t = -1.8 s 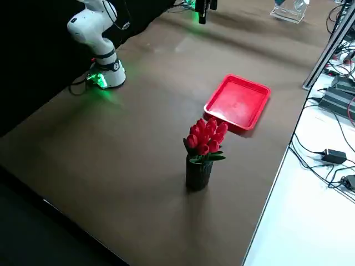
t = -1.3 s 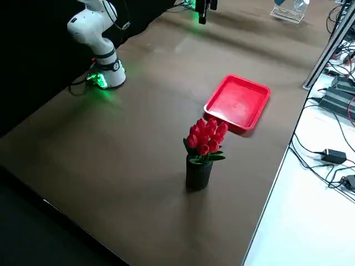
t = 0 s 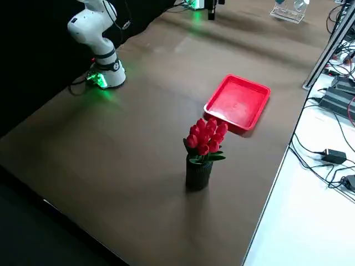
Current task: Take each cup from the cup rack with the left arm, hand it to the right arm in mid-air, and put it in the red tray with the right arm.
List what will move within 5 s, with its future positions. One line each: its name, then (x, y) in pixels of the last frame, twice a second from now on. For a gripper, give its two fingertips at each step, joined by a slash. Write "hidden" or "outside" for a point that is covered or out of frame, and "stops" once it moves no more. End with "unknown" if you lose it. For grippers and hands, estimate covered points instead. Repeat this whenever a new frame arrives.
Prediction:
blue cup: (280, 0) hidden hidden hidden (265, 1) (261, 1) (258, 1) (262, 1) hidden hidden hidden
robot's right gripper: (210, 21)/(219, 7) (216, 21)/(224, 6) (209, 27)/(219, 12) (210, 26)/(220, 10) (212, 23)/(224, 3) (210, 27)/(222, 5) (221, 28)/(237, 6) (232, 20)/(251, 3) (252, 7)/outside (265, 7)/outside (269, 4)/outside

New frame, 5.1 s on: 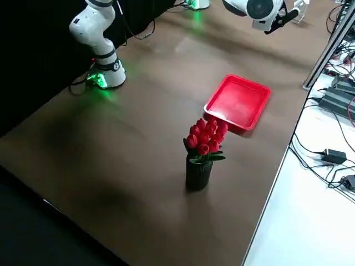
robot's left gripper: outside outside outside outside outside outside/(280, 2) outside outside outside outside outside
robot's right gripper: (269, 3)/outside outside outside (270, 3)/(273, 1) (258, 40)/(261, 39) (249, 81)/(251, 81) (235, 106)/(237, 106) (236, 110)/(239, 110) (231, 110)/(240, 111) (229, 105)/(240, 107) (234, 98)/(246, 100)

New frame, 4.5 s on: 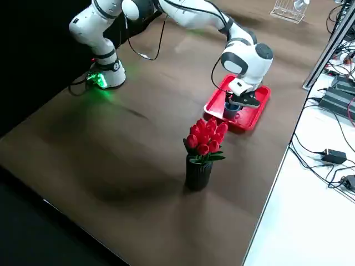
robot's left gripper: outside outside outside (301, 1)/outside (301, 1)/outside (300, 1)/outside (299, 1)/outside (298, 1)/outside stops
robot's right gripper: (229, 106)/(240, 108) (234, 99)/(246, 100) (239, 79)/(251, 77) (226, 62)/(237, 53) (218, 46)/(231, 32) (209, 52)/(220, 38) (206, 55)/(217, 41) (204, 58)/(215, 43) (202, 59)/(213, 44) stops

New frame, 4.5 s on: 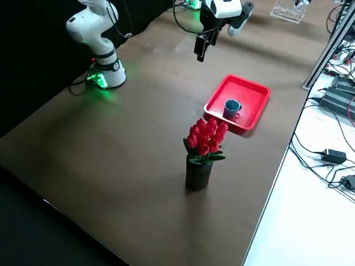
white cup: (300, 4) (300, 3) (301, 3) (301, 3) hidden hidden hidden hidden (270, 2) stops
robot's left gripper: (296, 3)/(309, 1) (297, 3)/(309, 1) (299, 3)/(310, 1) (300, 2)/outside outside outside outside outside outside outside outside/(273, 2)
robot's right gripper: (201, 60)/(212, 45) (200, 60)/(211, 46) (198, 62)/(209, 47) (197, 61)/(208, 46) (197, 62)/(208, 46) (195, 63)/(206, 47) (193, 63)/(204, 47) (193, 63)/(204, 47) (195, 61)/(206, 43) (209, 47)/(218, 26) (222, 29)/(231, 4)

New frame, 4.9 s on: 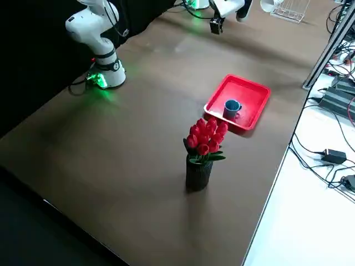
white cup: (269, 4) hidden hidden hidden hidden hidden hidden hidden hidden hidden (244, 84)
robot's left gripper: outside/(273, 2) outside outside/(270, 6) outside/(268, 8) outside/(271, 6) outside/(271, 5) outside/(271, 6) outside/(271, 6) outside/(272, 6) outside/(276, 3) outside/(291, 2)
robot's right gripper: (220, 31)/(229, 6) (233, 25)/(243, 1) (252, 8)/outside (264, 6)/outside (270, 13)/outside (270, 9)/outside outside outside outside (268, 14)/(269, 13) (252, 62)/(253, 61)

